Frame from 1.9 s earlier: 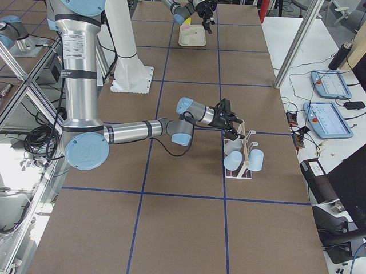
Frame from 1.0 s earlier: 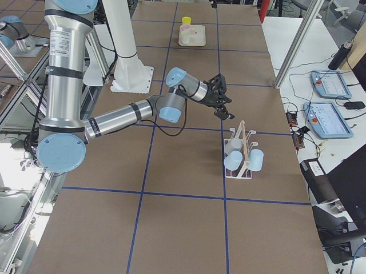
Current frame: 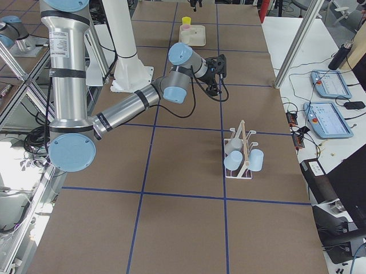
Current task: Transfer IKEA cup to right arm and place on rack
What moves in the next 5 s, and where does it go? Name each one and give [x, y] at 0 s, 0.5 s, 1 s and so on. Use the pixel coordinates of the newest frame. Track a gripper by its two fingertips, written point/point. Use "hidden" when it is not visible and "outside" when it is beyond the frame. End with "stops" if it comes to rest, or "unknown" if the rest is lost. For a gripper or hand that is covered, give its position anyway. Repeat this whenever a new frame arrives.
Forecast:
yellow cup: [186, 22] [186, 22] [186, 22] [186, 22] [186, 22] [186, 22] [188, 22] [194, 18] [200, 14] [208, 11] [222, 8]
robot's left gripper: [200, 7]/[195, 11] [198, 7]/[193, 12] [197, 9]/[192, 14] [196, 12]/[190, 17] [194, 14]/[189, 18] [193, 16]/[187, 20] [192, 18]/[187, 20] [188, 20]/[188, 20] [192, 14]/[192, 14] [210, 7]/[210, 7] [224, 5]/[224, 5]
robot's right gripper: [220, 74]/[220, 92] [220, 65]/[218, 83] [220, 64]/[218, 82] [219, 64]/[217, 83] [219, 64]/[217, 82] [219, 64]/[217, 82] [219, 64]/[217, 82] [219, 64]/[217, 82] [219, 63]/[218, 82] stops

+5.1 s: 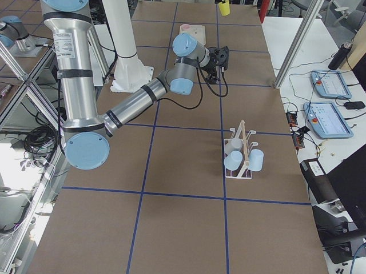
yellow cup: [224, 8] [227, 11] [230, 14] [230, 17] [228, 20] [225, 23] [223, 26] [220, 29] [217, 32] [215, 34] [215, 35]
robot's left gripper: [226, 5]/[226, 5] [228, 9]/[228, 9] [228, 16]/[229, 15] [227, 22]/[227, 21] [223, 22]/[224, 21] [219, 27]/[219, 26] [218, 32]/[218, 32] [216, 34]/[216, 34] [212, 37]/[212, 37] [209, 39]/[209, 38] [208, 39]/[208, 39]
robot's right gripper: [221, 61]/[219, 79] [228, 52]/[224, 71] [230, 46]/[226, 64] [224, 41]/[220, 59] [221, 35]/[217, 52] [218, 30]/[214, 46] stops

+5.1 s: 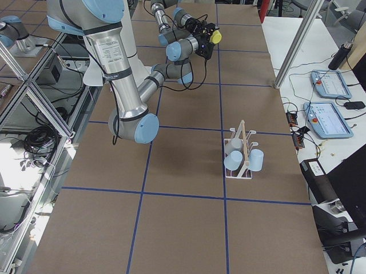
yellow cup: [214, 35] [214, 36] [214, 36] [217, 37] [230, 47] [246, 75] [255, 101] [264, 125] [262, 129] [261, 134] [259, 139]
robot's left gripper: [208, 39]/[208, 39] [207, 40]/[208, 40] [207, 40]/[207, 39] [203, 44]/[210, 30] [202, 38]/[208, 22] [206, 32]/[212, 17] [206, 30]/[211, 17] [204, 26]/[207, 15] stops
robot's right gripper: [219, 28]/[215, 43] [218, 28]/[215, 43] [218, 29]/[215, 40] [221, 30]/[218, 41] [236, 37]/[233, 50] [250, 70]/[249, 83] [262, 97]/[262, 110] [269, 123]/[271, 134] [264, 131]/[266, 141] [264, 132]/[266, 142] [263, 134]/[265, 144]

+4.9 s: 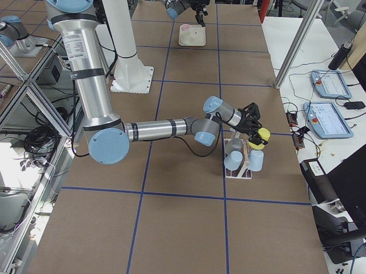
yellow cup: [260, 139] [258, 140] [256, 141] [254, 142] [253, 145] [253, 147] stops
robot's left gripper: [204, 26]/[206, 16] [204, 26]/[206, 16] [204, 26]/[206, 16] [204, 26]/[206, 16] [203, 27]/[206, 16] [204, 27]/[206, 16] [206, 26]/[207, 17] [210, 21]/[210, 18] [207, 16]/[205, 16] [203, 15]/[199, 18] [199, 16]/[195, 20]
robot's right gripper: [263, 134]/[266, 144] [258, 133]/[261, 143] [257, 134]/[259, 144] [257, 139]/[259, 149] [258, 140]/[260, 150] [258, 136]/[261, 150] [260, 126]/[264, 141] [249, 111]/[253, 126] [238, 92]/[240, 109] [234, 84]/[234, 101] [234, 82]/[234, 100]

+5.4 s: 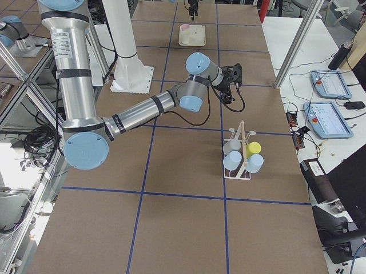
pale pink cup: [185, 30] [185, 30] [185, 30] [186, 30] [193, 23] [200, 16] [211, 15] [224, 16] [230, 18] [228, 22] [226, 26]
robot's left gripper: [196, 16]/[193, 20] [193, 20]/[189, 24] [191, 23]/[187, 27] [189, 26]/[186, 28] [190, 25]/[190, 25] [201, 12]/[201, 12] [219, 3]/[219, 3] [227, 9]/[227, 9] [228, 21]/[228, 21] [228, 28]/[228, 27] [222, 31]/[222, 31]
robot's right gripper: [234, 82]/[234, 100] [233, 83]/[233, 101] [233, 84]/[233, 101] [232, 83]/[232, 101] [232, 83]/[232, 100] [231, 81]/[231, 98] [230, 75]/[230, 92] [230, 66]/[228, 83] [232, 48]/[228, 65] [229, 37]/[225, 55] [224, 35]/[221, 52]

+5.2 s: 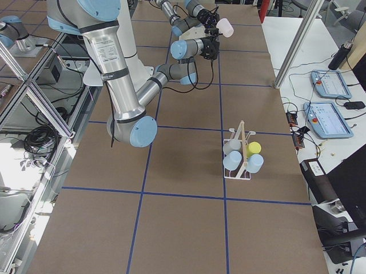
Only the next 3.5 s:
pale pink cup: [225, 27] [223, 30] [220, 33] [218, 35] [216, 36] stops
robot's left gripper: [219, 33]/[220, 33] [215, 37]/[216, 37] [215, 38]/[215, 38] [212, 39]/[212, 39] [210, 39]/[211, 38] [208, 40]/[208, 40] stops

